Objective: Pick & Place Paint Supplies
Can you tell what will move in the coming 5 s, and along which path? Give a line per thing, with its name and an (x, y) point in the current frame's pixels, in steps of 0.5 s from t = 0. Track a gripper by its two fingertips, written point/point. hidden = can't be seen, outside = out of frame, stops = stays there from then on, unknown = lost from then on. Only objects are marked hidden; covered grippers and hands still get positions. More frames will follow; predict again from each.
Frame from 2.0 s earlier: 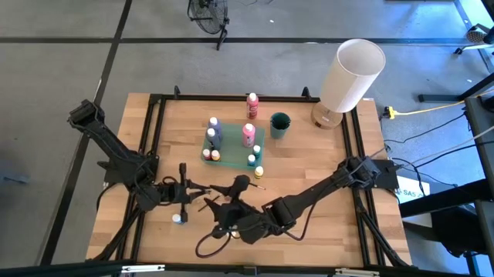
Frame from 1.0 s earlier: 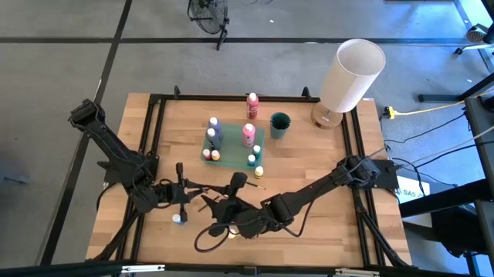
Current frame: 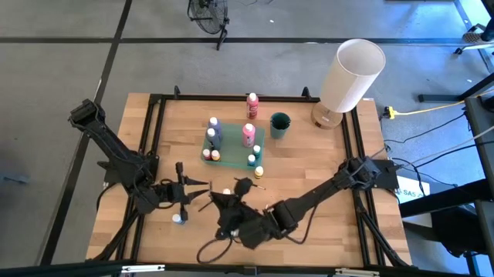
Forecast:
thin black paintbrush: (211, 192) (252, 184) (274, 169) (287, 143) (291, 131) (289, 130) (294, 130) (292, 148) (279, 140) (279, 125) hidden
robot's right gripper: (211, 193)/(211, 192) (251, 193)/(252, 192) (271, 170)/(271, 170) (289, 138)/(290, 137) (294, 121)/(294, 121) (272, 130)/(272, 130) (298, 122)/(299, 121) (297, 148)/(297, 147) (276, 138)/(277, 138) (282, 118)/(283, 117) (282, 116)/(282, 116)

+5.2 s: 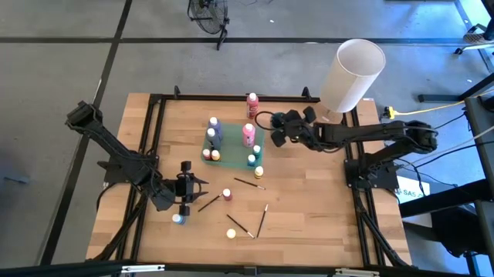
robot's left gripper: (208, 184)/(208, 192) (208, 184)/(208, 192) (208, 184)/(208, 192) (207, 186)/(206, 194) (205, 188)/(204, 196) (206, 188)/(205, 196) (205, 190)/(204, 198) stops
robot's right gripper: (281, 118)/(281, 118) (278, 122)/(280, 120) (275, 122)/(282, 117) (263, 135)/(268, 128) (265, 202)/(263, 192) (265, 209)/(264, 199) (257, 214)/(255, 204) (261, 219)/(259, 210) (265, 212)/(266, 204) (260, 194)/(262, 186) (258, 183)/(263, 171)

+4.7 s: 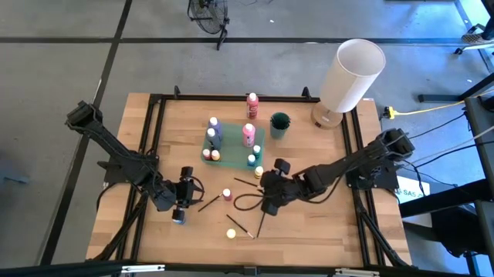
robot's right gripper: (258, 189)/(261, 180) (261, 182)/(266, 170) (259, 182)/(265, 169) (260, 175)/(266, 163) (257, 173)/(263, 162) (255, 174)/(262, 163) (255, 174)/(262, 163) (256, 172)/(260, 165) (257, 172)/(260, 166) (258, 173)/(261, 168) (258, 178)/(261, 173)

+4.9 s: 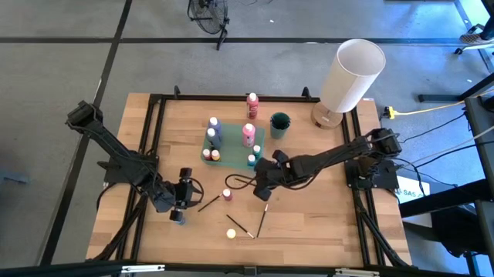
robot's left gripper: (202, 194)/(200, 202) (202, 194)/(200, 202) (202, 194)/(200, 202) (202, 194)/(201, 202) (202, 194)/(200, 201) (202, 194)/(200, 201) (202, 193)/(200, 201) (202, 193)/(200, 201) (202, 193)/(200, 201) (200, 197)/(198, 204) (190, 206)/(186, 214)
robot's right gripper: (258, 177)/(262, 172) (253, 178)/(255, 172) (242, 168)/(244, 162) (235, 157)/(238, 151) (237, 152)/(240, 147) (239, 153)/(243, 148) (240, 154)/(243, 150) (238, 158)/(243, 151) (237, 159)/(242, 151) (232, 160)/(239, 147) (229, 176)/(235, 161)

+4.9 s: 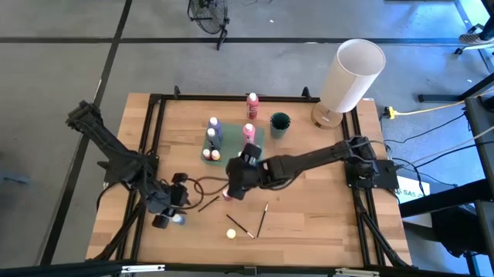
robot's left gripper: (190, 205)/(187, 213) (192, 213)/(186, 225) (192, 218)/(184, 230) (185, 224)/(177, 234) (187, 225)/(180, 235) (183, 221)/(173, 236) (182, 219)/(173, 236) (176, 205)/(171, 222) (173, 206)/(165, 221) (176, 207)/(168, 221) (178, 210)/(170, 225)
robot's right gripper: (228, 173)/(235, 159) (232, 188)/(236, 172) (242, 197)/(246, 180) (247, 200)/(251, 184) (247, 199)/(251, 182) (247, 196)/(252, 180) (247, 198)/(252, 181) stops

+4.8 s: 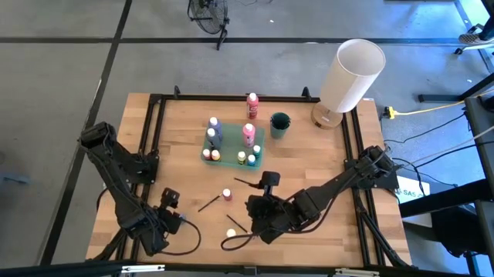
small blue paint bottle: (179, 219) (179, 219) (179, 219) (179, 219) (179, 219) (179, 219) (179, 219) (180, 219) (181, 216) (180, 212) (178, 202)
robot's left gripper: (176, 207)/(169, 222) (179, 211)/(172, 226) (180, 210)/(173, 225) (178, 208)/(171, 222) (178, 209)/(170, 223) (181, 211)/(172, 225) (181, 212)/(174, 223) (180, 213)/(176, 221) (180, 214)/(177, 220) (178, 213)/(174, 219) (177, 199)/(173, 205)

